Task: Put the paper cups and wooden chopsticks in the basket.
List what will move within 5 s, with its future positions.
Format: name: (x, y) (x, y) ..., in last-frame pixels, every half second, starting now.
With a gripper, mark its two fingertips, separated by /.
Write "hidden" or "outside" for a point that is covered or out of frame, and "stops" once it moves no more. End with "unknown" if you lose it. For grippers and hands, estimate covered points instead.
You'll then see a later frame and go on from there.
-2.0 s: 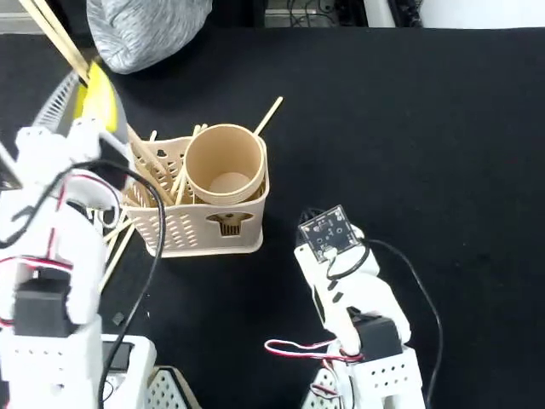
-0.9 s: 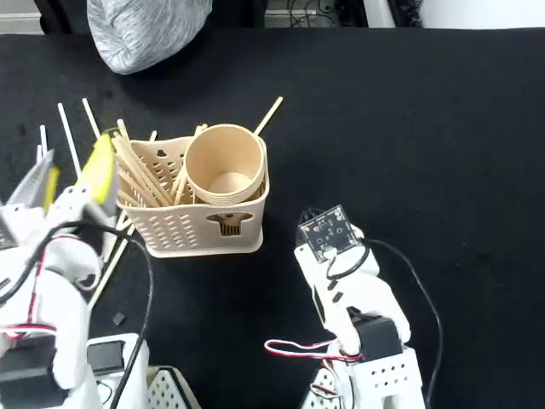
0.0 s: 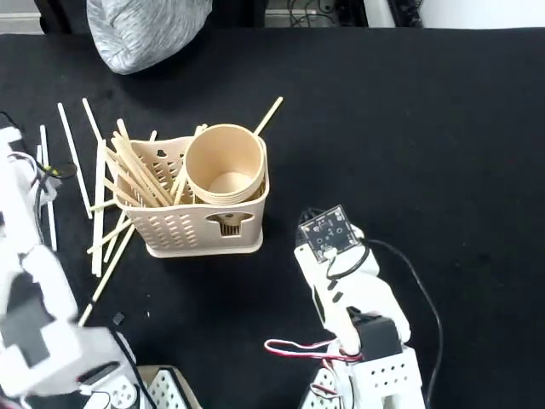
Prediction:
wooden chopstick: (49, 187) (49, 187) hidden hidden hidden (36, 204) (30, 203) (24, 203) (28, 208) hidden (32, 185)
wooden chopstick: (38, 207) (36, 207) hidden hidden hidden (31, 207) (25, 206) (19, 206) (22, 210) hidden (30, 187)
left gripper: (13, 189)/(58, 173) (21, 194)/(68, 182) (30, 193)/(68, 182) (29, 198)/(58, 190) (28, 204)/(49, 198) (27, 208)/(41, 204) (23, 207)/(36, 204) (17, 206)/(31, 202) (20, 203)/(32, 200) (19, 196)/(31, 192) (20, 181)/(32, 176)

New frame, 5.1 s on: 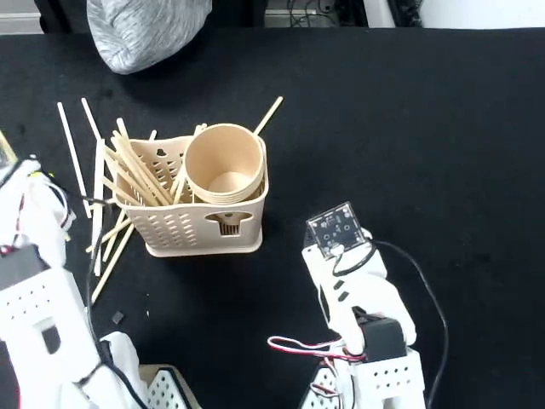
beige plastic basket: (196, 198) (196, 198) (196, 198) (196, 198) (196, 198) (196, 198) (196, 198) (196, 198) (197, 199) (200, 204) (204, 209)
stack of paper cups: (225, 166) (225, 166) (225, 166) (225, 166) (225, 166) (225, 166) (225, 166) (225, 166) (226, 167) (230, 171) (234, 175)
wooden chopstick: (143, 169) (143, 169) (143, 169) (143, 169) (143, 169) (143, 169) (143, 169) (143, 169) (144, 171) (147, 182) (150, 193)
wooden chopstick: (138, 174) (138, 174) (138, 174) (138, 174) (138, 174) (138, 174) (138, 174) (138, 174) (139, 176) (142, 187) (146, 198)
wooden chopstick: (32, 185) (36, 177) (71, 135) (108, 127) (122, 157) (133, 180) (133, 180) (133, 180) (134, 182) (137, 193) (141, 204)
wooden chopstick: (30, 187) (33, 181) (67, 139) (103, 131) (118, 161) (129, 185) (129, 185) (130, 185) (132, 187) (135, 198) (139, 210)
wooden chopstick: (75, 160) (75, 160) (75, 160) (75, 160) (75, 160) (75, 160) (75, 160) (75, 160) (78, 157) (85, 152) (92, 146)
left gripper: (20, 177)/(32, 172) (12, 158)/(25, 147) (64, 144)/(81, 133) (97, 150)/(117, 141) (62, 167)/(89, 154) (33, 183)/(67, 168) (29, 192)/(73, 180) (48, 192)/(85, 181) (63, 189)/(92, 181) (74, 191)/(99, 185) (85, 193)/(106, 189)

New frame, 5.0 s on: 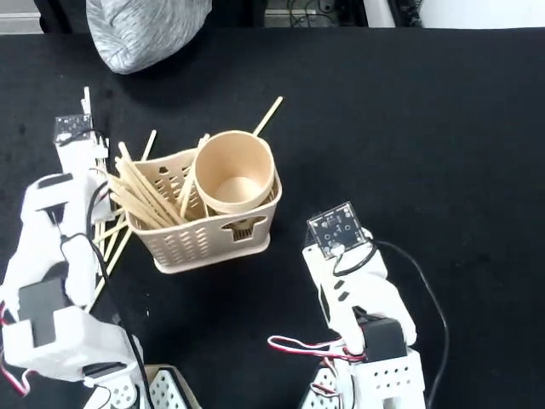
beige plastic basket: (204, 209) (208, 212) (208, 212) (214, 222) stops
stack of paper cups: (234, 175) (238, 176) (238, 176) (244, 185) (242, 181) stops
wooden chopstick: (150, 193) (153, 201) (153, 201) (162, 222) (163, 225) (163, 225) (163, 227) (164, 230) stops
wooden chopstick: (146, 198) (150, 205) (150, 205) (158, 228) (159, 230) (159, 230) (160, 233) (161, 235) stops
wooden chopstick: (141, 204) (146, 212) (146, 212) (156, 237) (158, 241) (158, 241) (159, 244) (160, 246) stops
wooden chopstick: (139, 210) (144, 217) (144, 217) (156, 241) (159, 245) (159, 245) (160, 247) (161, 249) stops
wooden chopstick: (92, 146) (96, 141) (96, 141) (90, 123) (94, 119) (94, 121) (80, 120) (67, 119) (56, 115) (77, 114) (66, 118)
left gripper: (85, 193)/(106, 189) (90, 192)/(109, 189) (90, 192)/(109, 189) (89, 177)/(102, 176) (92, 174)/(104, 172) (92, 176)/(104, 174) (85, 175)/(98, 172) (77, 174)/(93, 170) (70, 170)/(92, 164) (77, 166)/(104, 158) (80, 160)/(97, 154)

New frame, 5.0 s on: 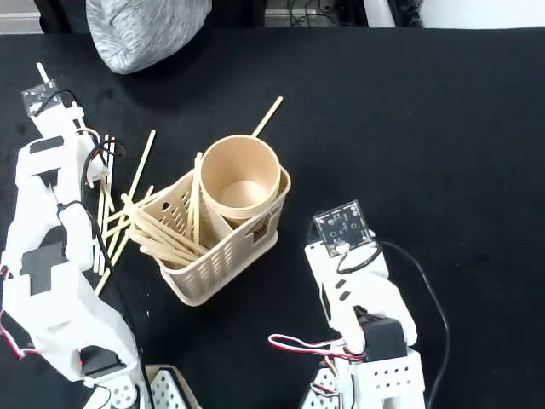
wooden chopstick: (66, 118) (68, 108) (70, 113) (77, 124) hidden hidden hidden (68, 132) (46, 156) (33, 151) (47, 152)
wooden chopstick: (94, 157) (94, 157) (94, 157) (94, 155) (95, 145) (97, 135) (94, 131) stops
wooden chopstick: (101, 204) (101, 204) (101, 204) (100, 204) hidden hidden hidden hidden (54, 198) (43, 175) (64, 170)
wooden chopstick: (146, 214) (146, 214) (146, 214) (147, 214) (148, 214) (149, 214) (150, 220) (151, 225) (151, 226) (151, 226) hidden
left gripper: (80, 160)/(97, 154) (85, 155)/(99, 150) (85, 157)/(100, 152) (84, 157)/(101, 152) (85, 158)/(101, 154) (86, 160)/(102, 156) (80, 155)/(94, 152) (65, 135)/(78, 130) (45, 135)/(60, 126) (18, 135)/(34, 125) (39, 146)/(57, 137)

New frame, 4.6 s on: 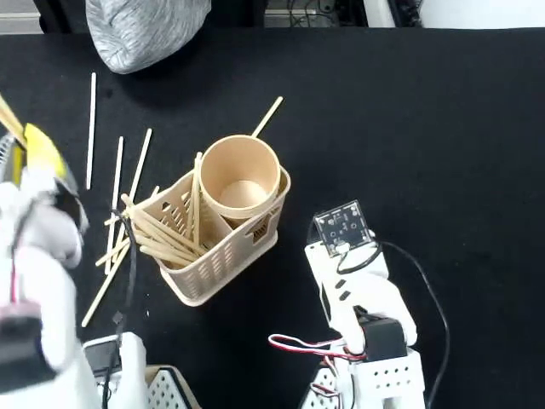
wooden chopstick: (164, 232) (166, 234) (168, 237) (169, 239) stops
wooden chopstick: (31, 148) (51, 153) (72, 157) (94, 148) (128, 151) (148, 180) (157, 208) (164, 229) (167, 224) stops
wooden chopstick: (41, 169) (70, 170) (99, 172) (127, 176) (167, 192) (194, 207) stops
wooden chopstick: (132, 195) (132, 195) (132, 195) (132, 195) (132, 195) (132, 195) (132, 195) (132, 195) (131, 193) (126, 191) (118, 191)
wooden chopstick: (159, 197) (159, 197) (159, 197) (159, 197) hidden (159, 197) (159, 197) (159, 196) (164, 185) (153, 164) (123, 160)
left gripper: (12, 135)/(28, 124) (45, 149)/(64, 140) (79, 163)/(99, 156) (110, 170)/(130, 164) (137, 174)/(160, 171) (121, 177)/(154, 173) (71, 177)/(108, 169) (43, 181)/(83, 172) (85, 194)/(122, 195) (100, 198)/(126, 201) (108, 199)/(124, 200)

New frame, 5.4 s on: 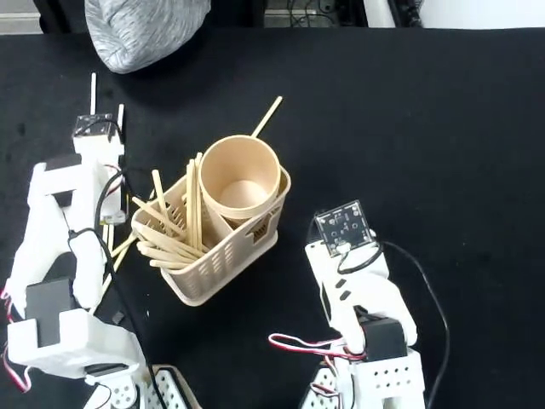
wooden chopstick: (118, 167) (100, 143) (62, 111) (22, 122) (61, 85) (114, 90) (132, 118) (149, 145) (167, 173) stops
left gripper: (108, 199)/(123, 199) (98, 190)/(113, 188) (71, 177)/(87, 173) (45, 170)/(57, 165) (107, 172)/(120, 170) (140, 189)/(153, 189) (128, 191)/(150, 190) (116, 193)/(148, 191) (104, 195)/(145, 192) (60, 176)/(102, 168) (58, 179)/(98, 170)

